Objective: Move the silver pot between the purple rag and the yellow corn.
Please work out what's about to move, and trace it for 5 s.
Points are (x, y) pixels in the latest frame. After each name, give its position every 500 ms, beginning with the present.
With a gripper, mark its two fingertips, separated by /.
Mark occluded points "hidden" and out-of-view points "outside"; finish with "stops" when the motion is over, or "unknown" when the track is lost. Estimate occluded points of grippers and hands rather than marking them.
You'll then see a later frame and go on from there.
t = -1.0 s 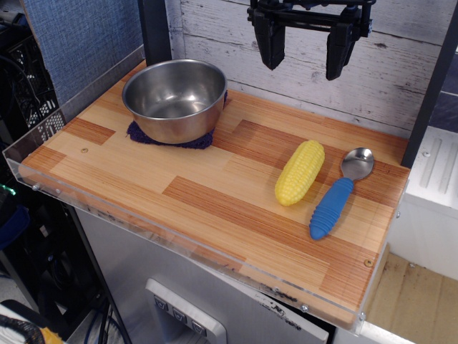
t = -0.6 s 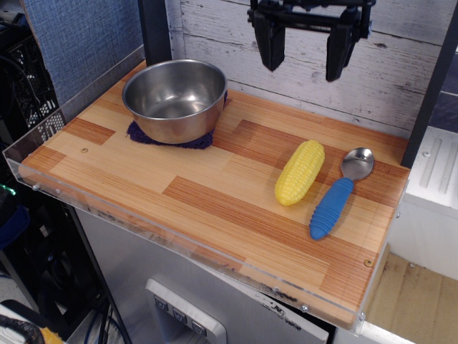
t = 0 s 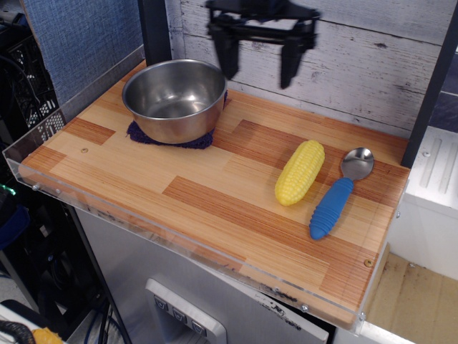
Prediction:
silver pot: (175, 101) (175, 101) (176, 101) (177, 98) (178, 95) (170, 65) (193, 123) (190, 149) (188, 171) (203, 173) (218, 176)
black robot gripper: (230, 79)/(285, 88) (208, 98)/(256, 108) (200, 118)/(246, 133) (208, 113)/(237, 123) (216, 107)/(228, 113) (214, 81)/(228, 88) (240, 144)/(253, 150) (234, 169)/(249, 176) (229, 195)/(243, 202) (245, 197)/(258, 204) (260, 200)/(273, 206)

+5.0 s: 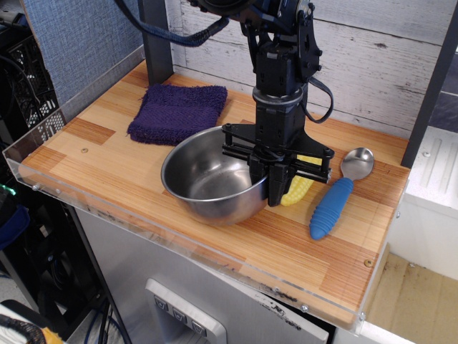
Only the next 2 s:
black robot gripper: (260, 200)/(273, 206) (253, 174)/(289, 185) (251, 123)/(313, 139) (243, 84)/(308, 100) (238, 77)/(303, 93)

